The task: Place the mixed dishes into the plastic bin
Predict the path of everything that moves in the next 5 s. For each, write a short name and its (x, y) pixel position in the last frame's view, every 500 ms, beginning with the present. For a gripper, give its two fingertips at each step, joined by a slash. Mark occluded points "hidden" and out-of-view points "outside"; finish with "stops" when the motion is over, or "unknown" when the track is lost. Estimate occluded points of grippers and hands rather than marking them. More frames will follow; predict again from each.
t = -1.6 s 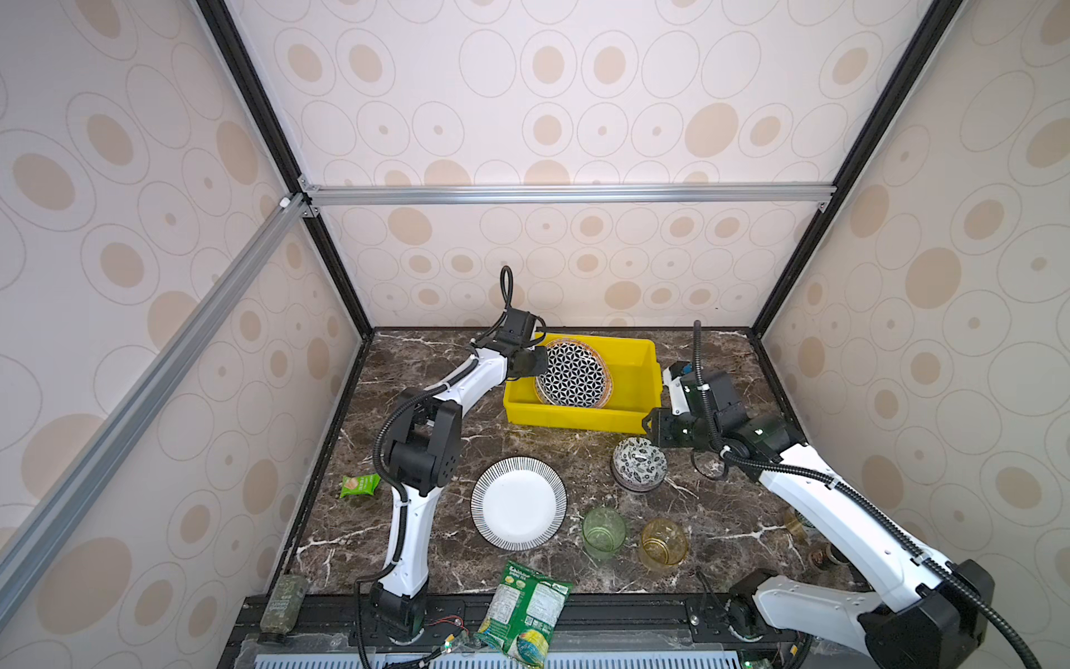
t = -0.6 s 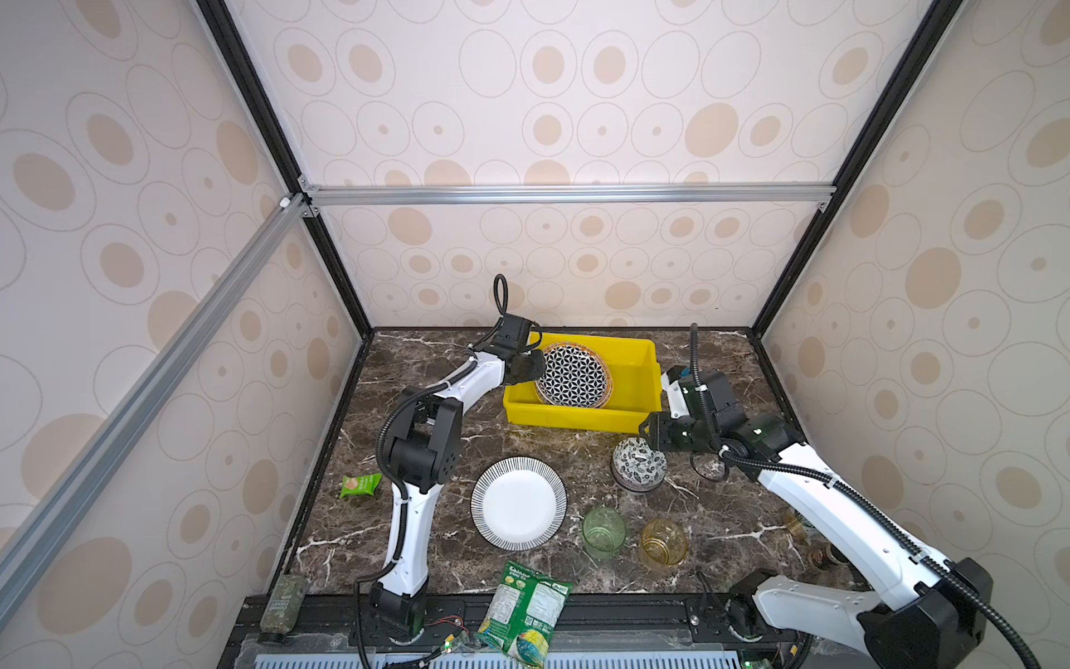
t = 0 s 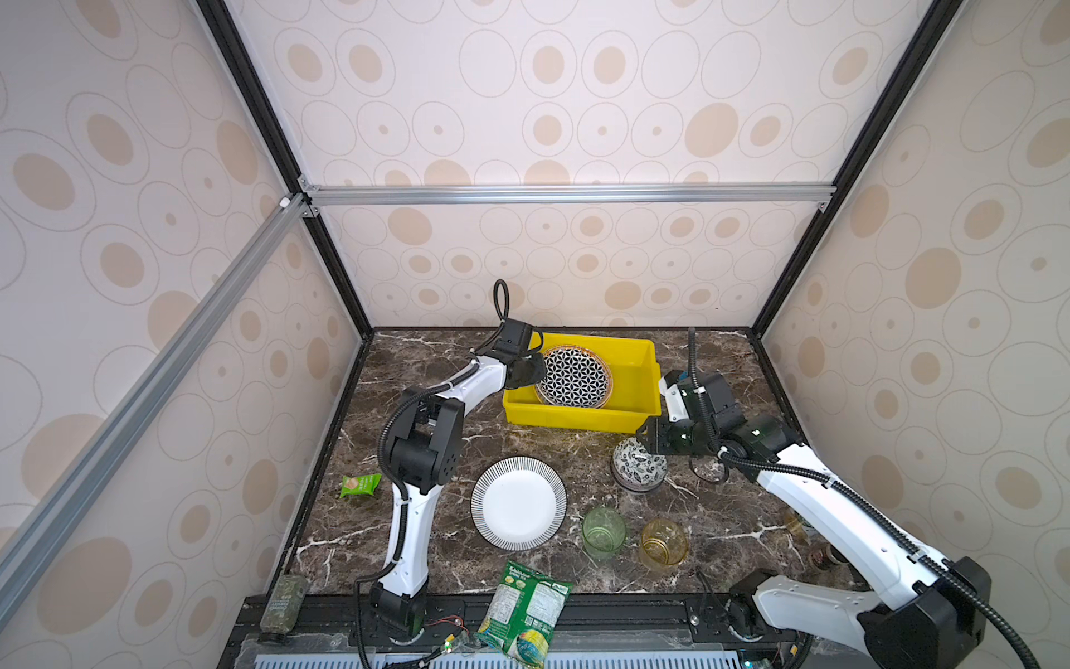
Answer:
robot's left gripper: (536, 374)/(538, 373) (534, 373)/(538, 373) (531, 372)/(535, 371) (512, 376)/(519, 375) (480, 417)/(492, 416) (462, 460)/(476, 458) (458, 483)/(474, 479) (464, 500)/(481, 495) (469, 508)/(485, 502) (478, 507)/(483, 505) (480, 497)/(484, 496)
robot's right gripper: (636, 431)/(654, 432) (635, 431)/(652, 432) (633, 436)/(651, 437) (607, 448)/(625, 446) (573, 462)/(590, 457) (561, 468)/(577, 464) (552, 477)/(564, 474) (549, 482)/(558, 480) (545, 481)/(553, 479) (544, 476)/(553, 474) (545, 467)/(556, 463)

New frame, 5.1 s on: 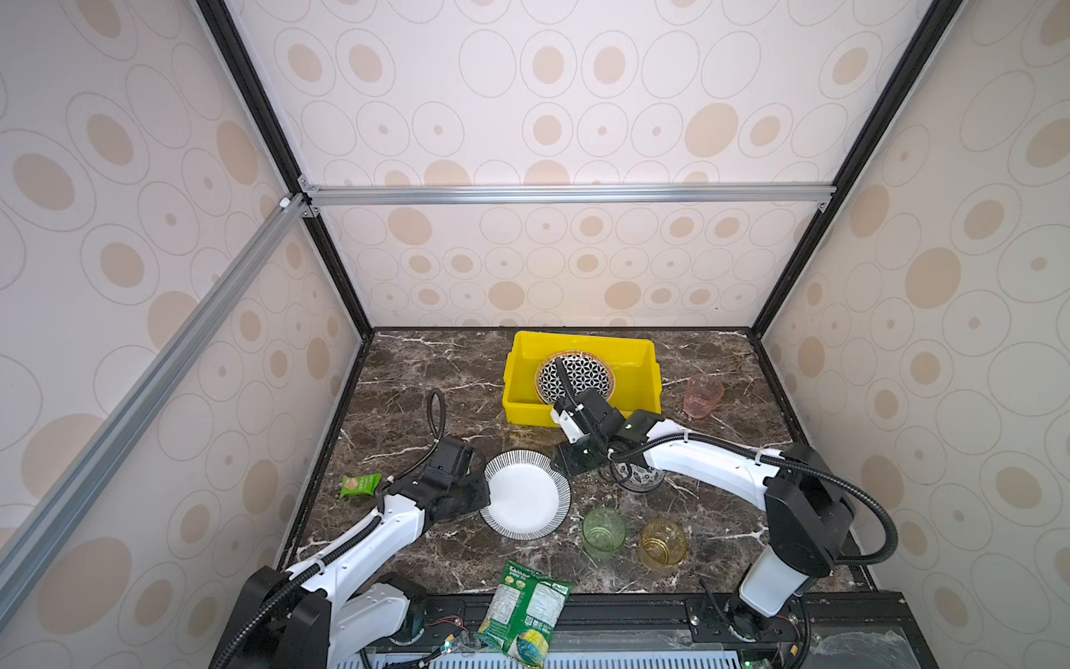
white plate with striped rim: (523, 495) (522, 471) (521, 447) (526, 424) (543, 401) (559, 378) (570, 367) (572, 372) stops
robot's left gripper: (480, 495)/(484, 494) (471, 479)/(473, 478) (471, 451)/(474, 450) (488, 408)/(490, 408) (515, 368)/(518, 368) (531, 355)/(533, 355) (539, 354)/(541, 354) (542, 362)/(544, 362) (542, 366)/(544, 366) stops
robot's right gripper: (546, 463)/(557, 459) (560, 442)/(576, 436) (599, 428)/(618, 423) (628, 425)/(649, 423) (648, 431)/(668, 431) (651, 434)/(671, 436) (648, 437)/(668, 438) (650, 437)/(669, 439) (648, 439)/(667, 441) (648, 443)/(667, 444) (650, 450)/(669, 451)

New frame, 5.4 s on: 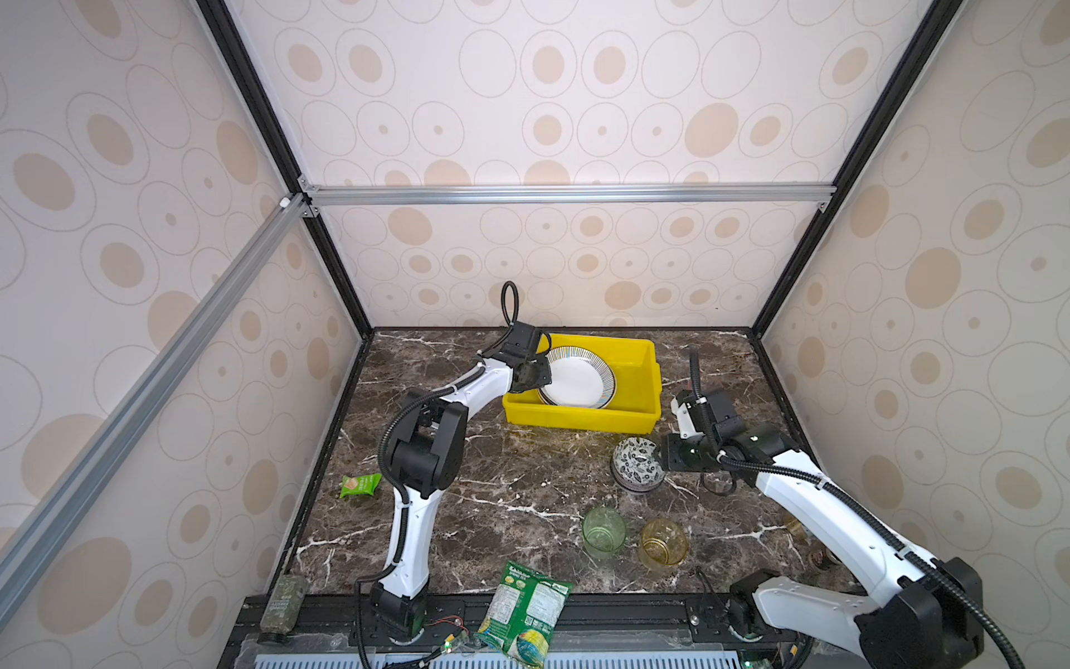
robot's left gripper: (541, 378)/(544, 377) (540, 380)/(544, 379) (538, 386)/(544, 385) (535, 383)/(540, 382) (535, 367)/(541, 366) (527, 392)/(534, 392) (537, 415)/(545, 416) (549, 429)/(558, 431) (563, 441)/(572, 443) (582, 438)/(591, 440) (599, 446)/(610, 449)

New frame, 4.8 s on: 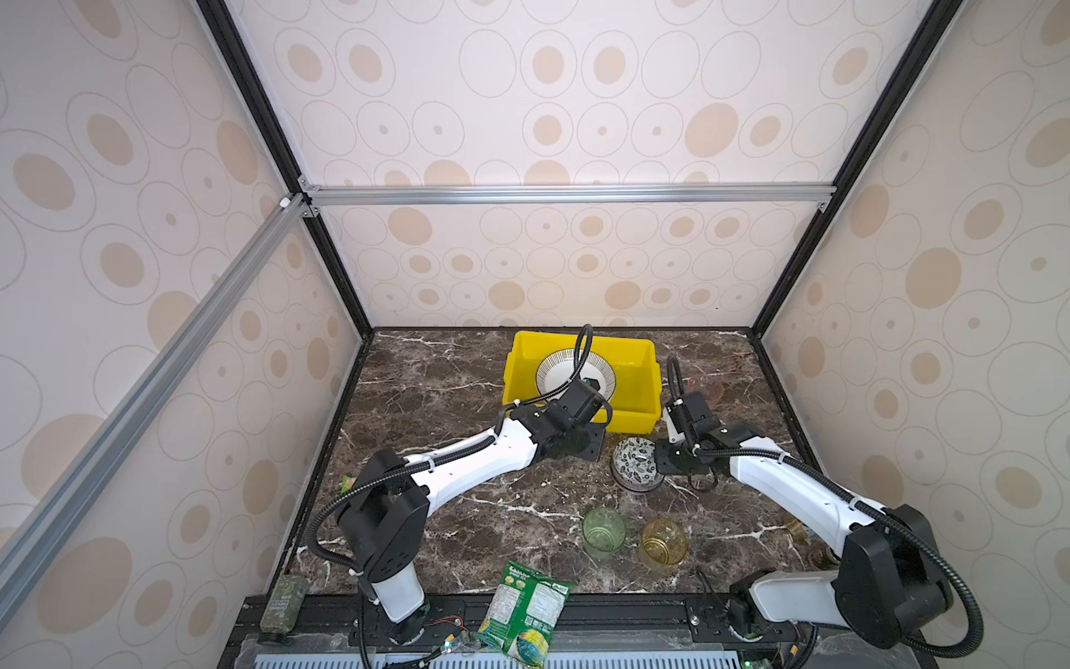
black and white floral bowl: (639, 463) (639, 463) (639, 463) (639, 463) (639, 463) (639, 463) (637, 463) (638, 456) (624, 431) (599, 393) (586, 370)
robot's left gripper: (591, 442)/(600, 444) (606, 449)/(617, 453) (609, 450)/(621, 454) (614, 453)/(626, 457) (615, 455)/(623, 458) (615, 457)/(619, 458) (617, 455)/(619, 455) (617, 452)/(619, 453) (612, 438)/(614, 438) (577, 389)/(578, 390) (562, 360)/(564, 360)
robot's right gripper: (656, 458)/(663, 459) (658, 458)/(662, 458) (659, 457)/(662, 457) (659, 457)/(662, 457) (659, 457)/(662, 457) (658, 457)/(661, 457) (655, 457)/(662, 457) (657, 449)/(667, 450) (662, 443)/(672, 443) (662, 434)/(673, 435) (655, 427)/(672, 428)

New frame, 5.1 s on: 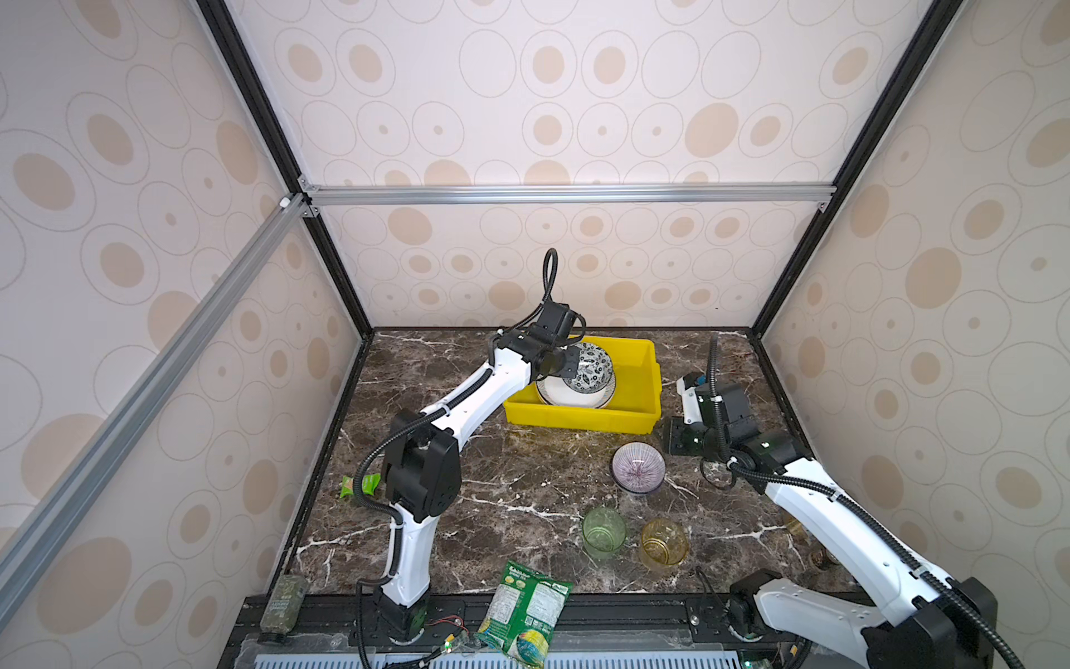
robot's left gripper: (562, 361)/(563, 361) (553, 358)/(555, 358) (555, 364)/(557, 364) (555, 366)/(556, 366) (554, 369)/(556, 369) (554, 370)/(556, 370) (554, 369)/(557, 369) (552, 368)/(557, 368) (544, 360)/(552, 360) (527, 366)/(537, 366) (506, 401)/(516, 401)
robot's right gripper: (654, 426)/(671, 427) (650, 421)/(667, 422) (647, 421)/(664, 422) (647, 421)/(664, 422) (646, 422)/(663, 423) (645, 424)/(662, 425) (645, 424)/(663, 425) (647, 428)/(664, 428) (650, 437)/(669, 437) (652, 451)/(673, 452) (648, 456)/(668, 457)

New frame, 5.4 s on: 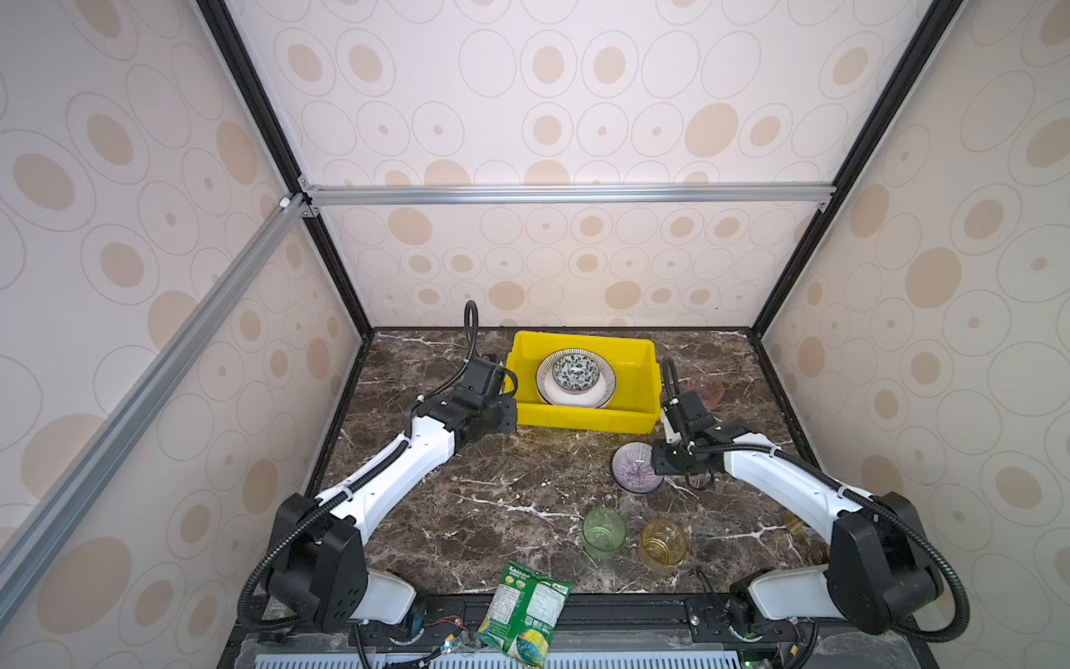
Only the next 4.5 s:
purple striped bowl: (637, 467) (637, 467) (637, 467) (637, 466) (636, 464) (635, 452) (631, 428) (610, 398) (590, 375) (578, 364)
robot's left gripper: (500, 413)/(510, 413) (501, 411)/(511, 411) (504, 411)/(513, 411) (503, 412)/(513, 412) (504, 413)/(513, 413) (505, 413)/(514, 413) (507, 412)/(516, 412) (512, 408)/(520, 408) (516, 403)/(524, 403) (518, 400)/(526, 400)
robot's right gripper: (650, 459)/(667, 460) (652, 457)/(665, 457) (654, 456)/(662, 457) (656, 457)/(659, 457) (656, 457)/(657, 457) (657, 448)/(658, 448) (655, 423)/(656, 423) (633, 392)/(634, 392) (609, 368)/(610, 369) (597, 360)/(598, 361)

